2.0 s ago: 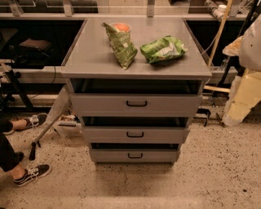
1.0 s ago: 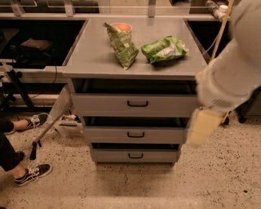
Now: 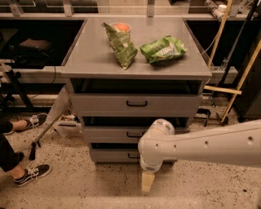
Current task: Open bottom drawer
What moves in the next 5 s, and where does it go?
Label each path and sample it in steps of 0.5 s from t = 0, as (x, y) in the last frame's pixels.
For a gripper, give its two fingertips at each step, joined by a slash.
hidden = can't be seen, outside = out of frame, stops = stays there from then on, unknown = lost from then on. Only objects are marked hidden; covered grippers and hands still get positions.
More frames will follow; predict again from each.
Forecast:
robot gripper with yellow fingers: (150, 135)/(146, 192) (153, 138)/(147, 193) (155, 141)/(148, 193) (157, 138)/(157, 187) (159, 134)/(166, 180) (155, 141)/(158, 185) (154, 146)/(151, 186) (154, 145)/(147, 183) (153, 145)/(145, 182) (152, 145)/(140, 177) (150, 150)/(138, 181)

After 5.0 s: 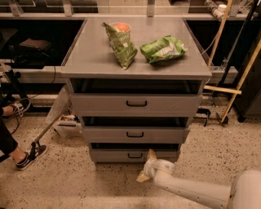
robot gripper with yellow fingers: (150, 150)/(138, 181) (150, 148)/(137, 177) (150, 144)/(137, 168) (154, 143)/(143, 162) (151, 143)/(142, 161) (151, 143)/(142, 161) (150, 144)/(143, 160) (150, 146)/(147, 155) (150, 147)/(148, 155) (150, 147)/(148, 155) (150, 149)/(149, 157)

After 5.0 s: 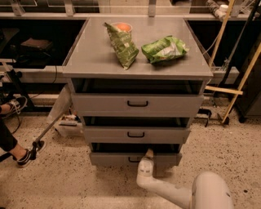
grey drawer with black handle: (136, 155) (135, 155) (135, 155) (135, 156) (135, 157) (136, 157) (136, 158) (135, 159) stops
robot gripper with yellow fingers: (150, 149)/(149, 157) (151, 151)/(149, 158) (151, 151)/(150, 158) (151, 153)/(150, 160) (152, 154)/(150, 161) (152, 156)/(151, 163) (152, 158)/(151, 164) (152, 159)/(151, 166) (152, 160)/(150, 167) stops

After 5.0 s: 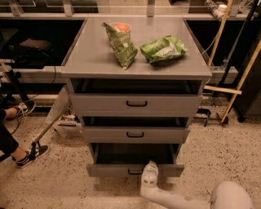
grey drawer with black handle: (135, 160) (135, 162) (135, 162) (135, 163) (135, 163) (135, 164) (135, 165) stops
robot gripper with yellow fingers: (152, 161)/(151, 168) (152, 164)/(151, 170) (153, 165)/(152, 172) (153, 165)/(152, 172) (153, 167)/(152, 173) (153, 168)/(152, 174) (154, 170)/(153, 177) (154, 171)/(153, 177) (154, 171)/(153, 178) stops

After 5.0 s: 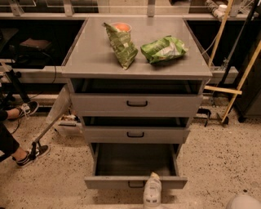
grey drawer with black handle: (136, 167) (136, 167) (136, 167) (136, 168) (136, 169) (136, 169) (136, 170) (136, 171) (136, 172) stops
robot gripper with yellow fingers: (154, 173)/(153, 179) (154, 174)/(153, 180) (154, 174)/(153, 181) (155, 176)/(154, 183) (155, 177)/(154, 184) (155, 178)/(154, 185) (155, 179)/(154, 186) (155, 180)/(154, 187) (155, 183)/(154, 189) (155, 184)/(154, 191) (155, 185)/(155, 192)

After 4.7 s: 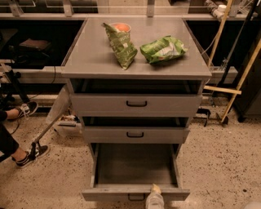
robot gripper with yellow fingers: (155, 185)/(155, 191) (156, 185)/(155, 192) (156, 186)/(155, 193) (156, 187)/(155, 193) (156, 187)/(155, 193) (156, 187)/(155, 193) (156, 187)/(155, 193) (157, 186)/(154, 195) (160, 183)/(151, 199) (164, 180)/(148, 205) (180, 176)/(160, 207)

